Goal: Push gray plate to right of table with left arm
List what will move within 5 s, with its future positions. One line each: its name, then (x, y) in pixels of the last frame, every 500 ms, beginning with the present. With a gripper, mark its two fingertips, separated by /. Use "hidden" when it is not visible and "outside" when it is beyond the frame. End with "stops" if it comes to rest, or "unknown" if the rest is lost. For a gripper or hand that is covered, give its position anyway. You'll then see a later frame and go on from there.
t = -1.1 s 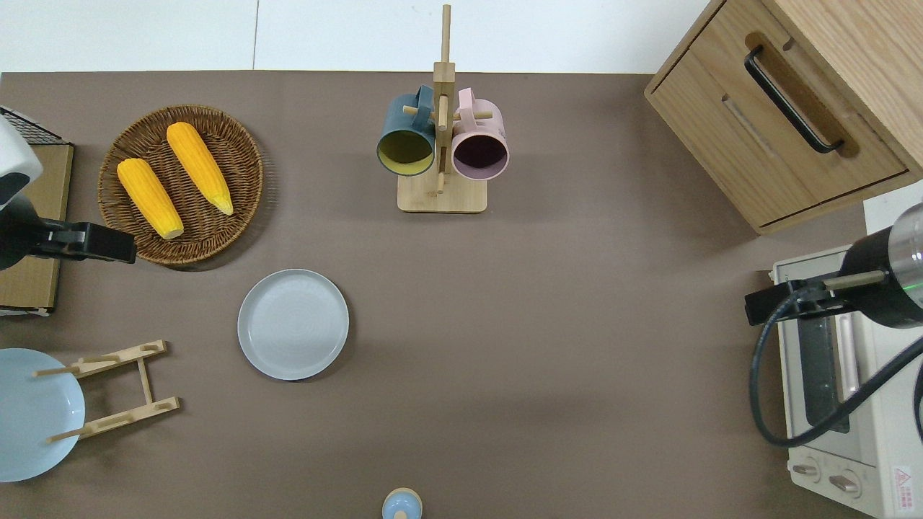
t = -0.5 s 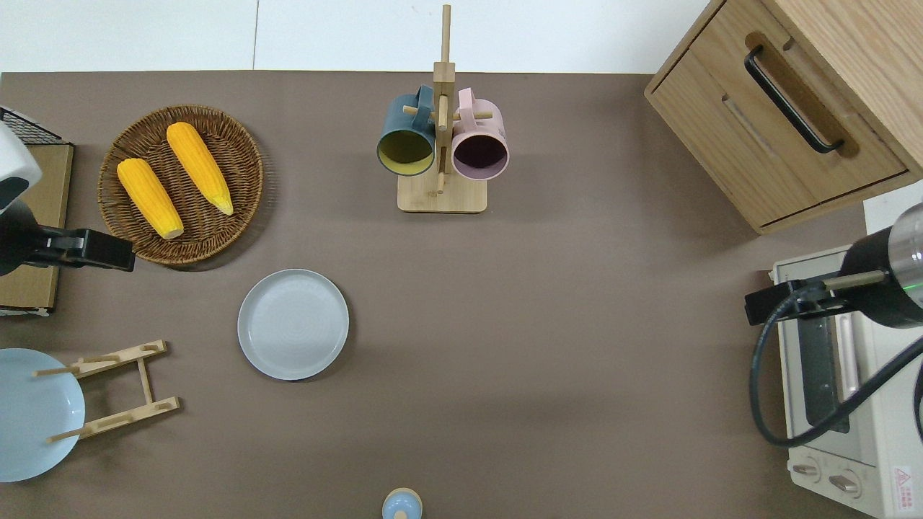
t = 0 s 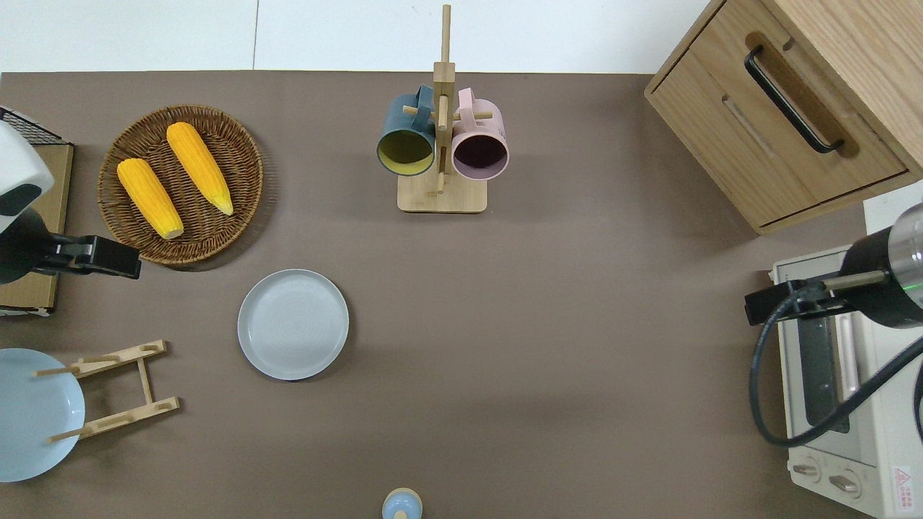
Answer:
gray plate: (293, 324) (293, 324) (293, 324) (293, 324) (293, 324) (293, 324) (293, 324) (293, 324) (294, 324) (315, 326) (361, 331)
robot's left gripper: (140, 280)/(64, 277) (167, 297)/(96, 296) (203, 303)/(140, 303) (232, 317)/(174, 320) (255, 328)/(202, 331) (265, 328)/(216, 332) (266, 330)/(220, 333) (254, 331)/(238, 332) (248, 330)/(246, 330) (286, 333)/(286, 333) (344, 343)/(343, 343)

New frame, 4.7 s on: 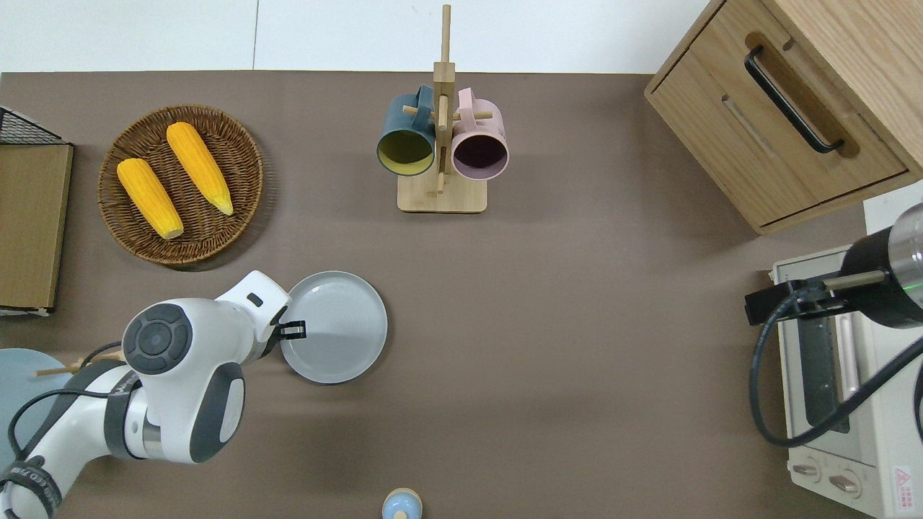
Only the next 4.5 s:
gray plate: (332, 327) (388, 335) (474, 336) (540, 337) (564, 339) stops
robot's left gripper: (311, 337)/(310, 337) (374, 346)/(373, 346) (441, 353)/(441, 353) (489, 355)/(489, 356) (515, 357)/(515, 357) (529, 352)/(500, 364) (518, 339)/(467, 353) (444, 331)/(384, 339) (360, 327)/(293, 327) (247, 304)/(172, 296)

